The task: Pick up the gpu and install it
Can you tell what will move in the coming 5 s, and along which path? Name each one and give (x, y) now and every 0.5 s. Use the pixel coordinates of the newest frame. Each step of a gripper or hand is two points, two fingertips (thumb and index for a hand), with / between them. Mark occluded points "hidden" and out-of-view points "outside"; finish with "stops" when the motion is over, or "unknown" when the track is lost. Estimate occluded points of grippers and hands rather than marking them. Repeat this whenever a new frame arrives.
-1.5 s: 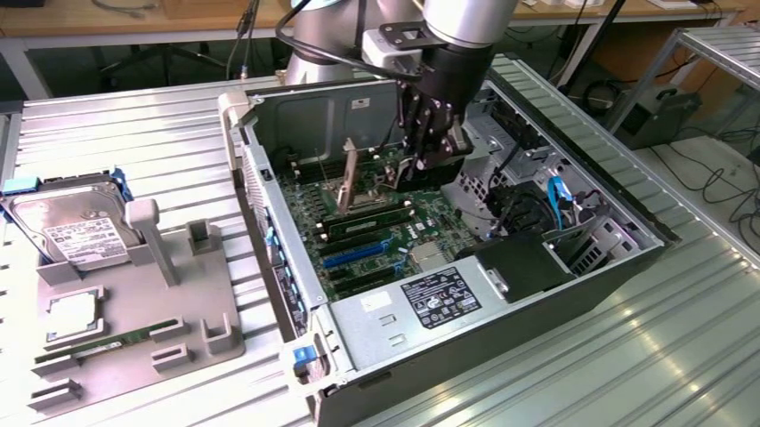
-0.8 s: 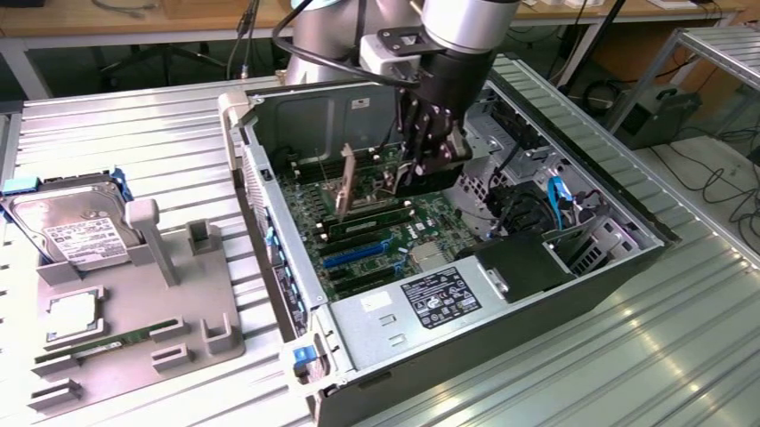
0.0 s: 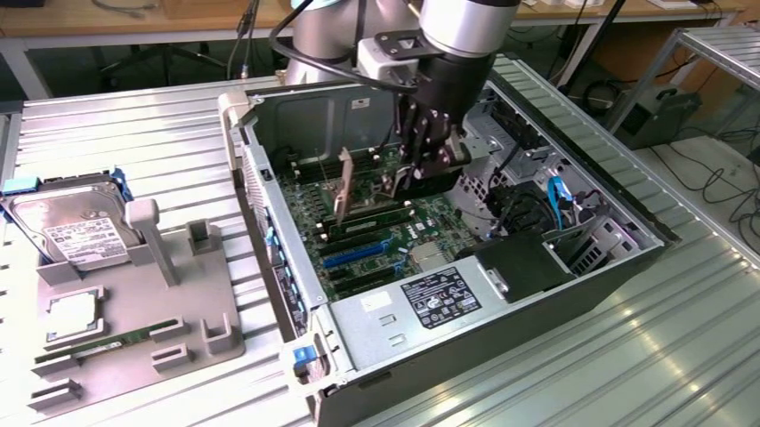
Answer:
graphics card: (400, 185) (398, 187) (396, 189) (394, 190) (392, 192) (389, 193) (387, 195) (385, 196) stops
gripper: (406, 174)/(412, 184) (405, 176)/(411, 186) (403, 178)/(409, 188) (401, 180)/(407, 189) (399, 181)/(404, 191) (396, 182)/(401, 192) (393, 183)/(399, 193) (392, 184)/(397, 194) stops

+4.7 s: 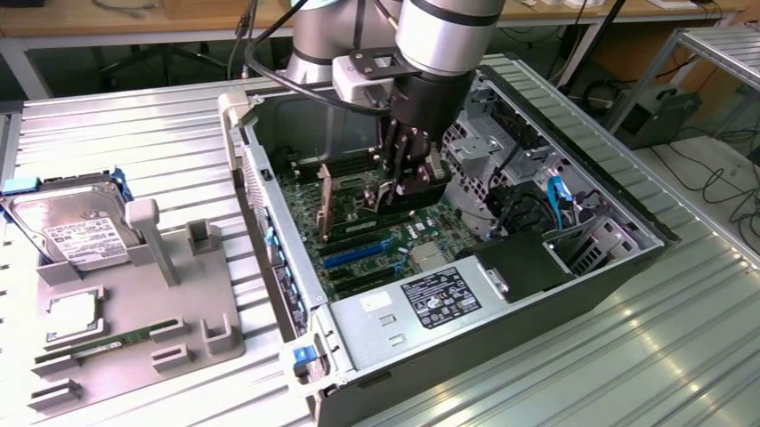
graphics card: (384, 199) (383, 201) (382, 202) (381, 203) (374, 212) (366, 222) (361, 226) (357, 229) (355, 231) stops
gripper: (390, 188)/(395, 199) (389, 190)/(395, 200) (388, 191)/(394, 201) (387, 192)/(393, 203) (384, 198)/(389, 208) (369, 214)/(375, 224) (366, 216)/(371, 226) (364, 218)/(369, 228) stops

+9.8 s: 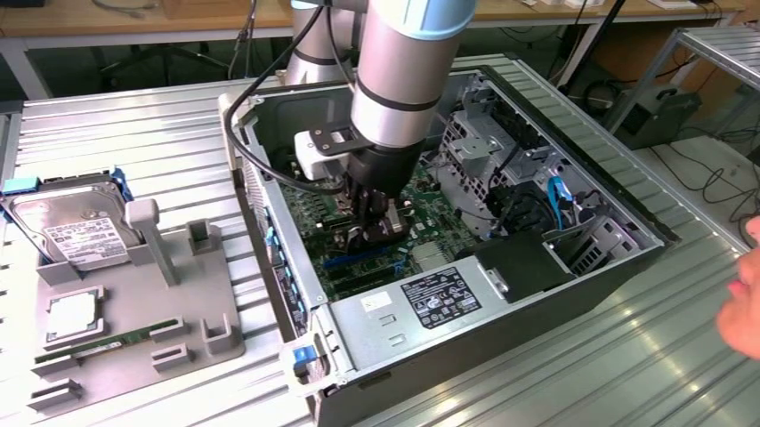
human hand: (731, 287)/(752, 225) (734, 283)/(753, 226) (736, 281)/(754, 232) (740, 283)/(754, 246) (743, 286)/(754, 260) (747, 287)/(756, 261) (745, 296)/(756, 270) (739, 312)/(754, 282) (741, 315)/(756, 292) (744, 319)/(758, 302) (739, 318)/(754, 295)

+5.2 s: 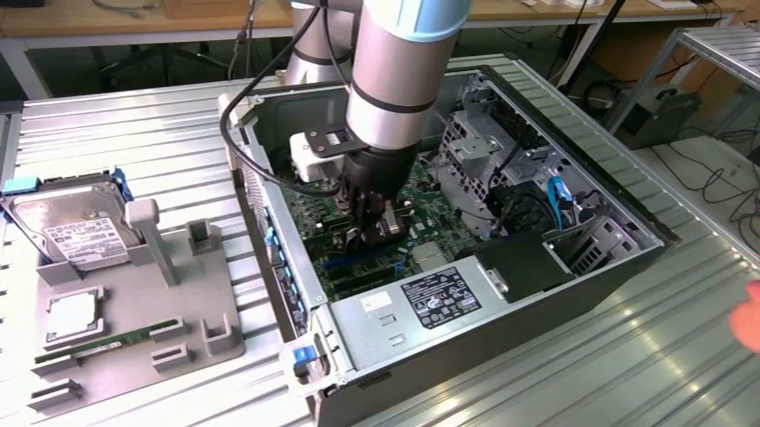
human hand: (735, 317)/(750, 288) (734, 300)/(750, 258) (737, 281)/(756, 223) (739, 283)/(756, 231) (740, 284)/(755, 239) (741, 286)/(755, 247) (743, 288)/(754, 255) (749, 312)/(756, 290) (756, 344)/(758, 332) outside outside

